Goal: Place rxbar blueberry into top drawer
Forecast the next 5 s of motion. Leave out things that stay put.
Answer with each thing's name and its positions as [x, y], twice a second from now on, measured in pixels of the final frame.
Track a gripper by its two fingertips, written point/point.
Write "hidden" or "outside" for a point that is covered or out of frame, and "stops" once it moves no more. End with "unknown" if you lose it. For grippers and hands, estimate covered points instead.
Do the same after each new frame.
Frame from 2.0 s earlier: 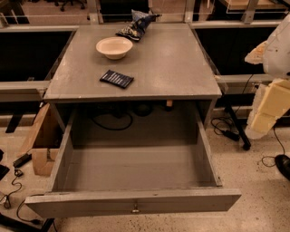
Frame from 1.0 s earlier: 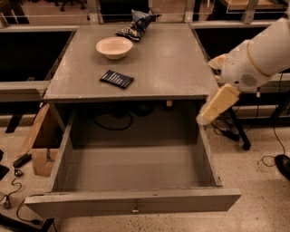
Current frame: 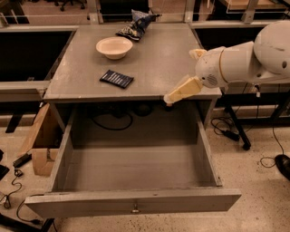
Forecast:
dark blue rxbar snack bar: [116, 79] [116, 79] [116, 79] [116, 79] [116, 79] [116, 79] [116, 79] [119, 77] [125, 70] [133, 61] [144, 59]
robot gripper: [166, 100]/[190, 53] [152, 90]/[175, 53] [136, 86]/[158, 54] [119, 86]/[141, 57] [106, 87]/[127, 59] [101, 91]/[122, 62] [102, 89]/[120, 63] [107, 81]/[116, 68] [114, 73]/[119, 64] [122, 64]/[126, 54] [132, 62]/[138, 49]

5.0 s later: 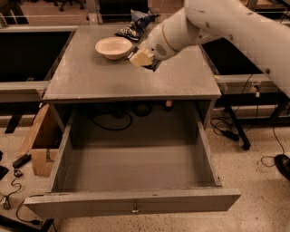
dark blue rxbar snack bar: [144, 59] [154, 90] [158, 101] [157, 100] [154, 95] [153, 116] [154, 140] [158, 148] [159, 151] [155, 155] [147, 164]
robot gripper: [132, 62]/[138, 49] [142, 93]/[147, 79] [147, 104]/[151, 90] [145, 103]/[149, 88] [141, 99]/[144, 83] [141, 120]/[144, 103] [142, 145]/[145, 129] [147, 153]/[151, 136] [149, 156]/[152, 139] [148, 160]/[152, 138] [149, 172]/[155, 135]

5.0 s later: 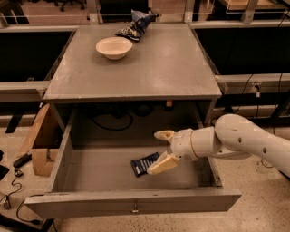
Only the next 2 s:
robot gripper: [149, 172]/[155, 135] [150, 176]/[159, 128] [159, 172]/[164, 116] [172, 166]/[169, 104] [190, 165]/[175, 95]

